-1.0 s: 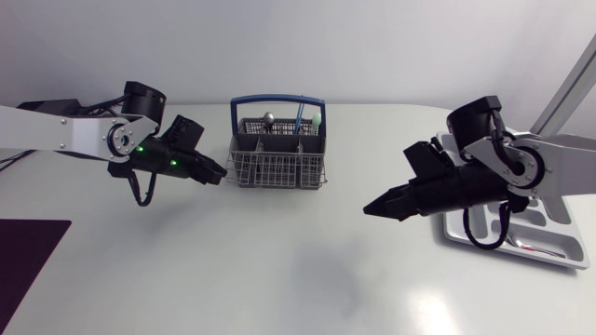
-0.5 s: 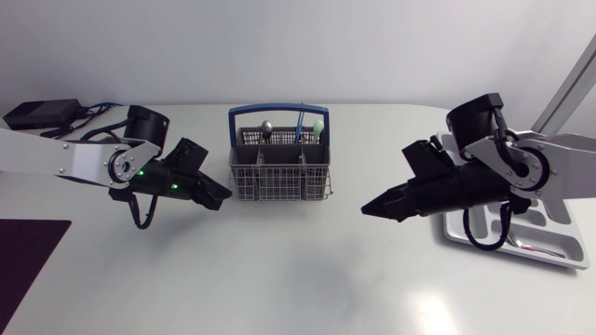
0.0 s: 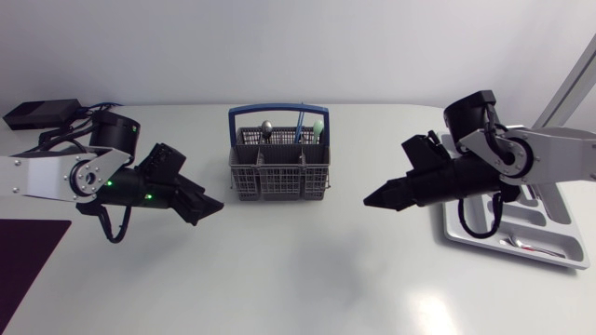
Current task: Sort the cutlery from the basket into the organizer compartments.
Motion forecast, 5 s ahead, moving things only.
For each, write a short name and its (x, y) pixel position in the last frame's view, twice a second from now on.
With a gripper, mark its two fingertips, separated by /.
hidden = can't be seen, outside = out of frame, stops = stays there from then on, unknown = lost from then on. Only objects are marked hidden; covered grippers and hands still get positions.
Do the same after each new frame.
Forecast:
grey cutlery basket with blue handle: (279, 162) (279, 162) (279, 162) (280, 165) (284, 183) (287, 203) (286, 205) (286, 204) (286, 201) stops
robot's left gripper: (206, 196)/(225, 214) (228, 200)/(241, 215) (230, 204)/(239, 214) (229, 207)/(232, 211) (226, 209)/(230, 213) (220, 212)/(223, 217) (221, 228)/(224, 232) (235, 241)/(235, 242) (235, 219)/(235, 219) (240, 186)/(240, 186) (240, 178)/(240, 179)
robot's right gripper: (364, 204)/(364, 204) (349, 159)/(349, 159) (324, 142)/(334, 141) (316, 130)/(323, 127) (325, 154)/(329, 151) (336, 182)/(356, 170) (378, 171)/(395, 165) (347, 158)/(348, 158) (340, 182)/(340, 182) (340, 213)/(340, 213) (342, 228)/(342, 228)

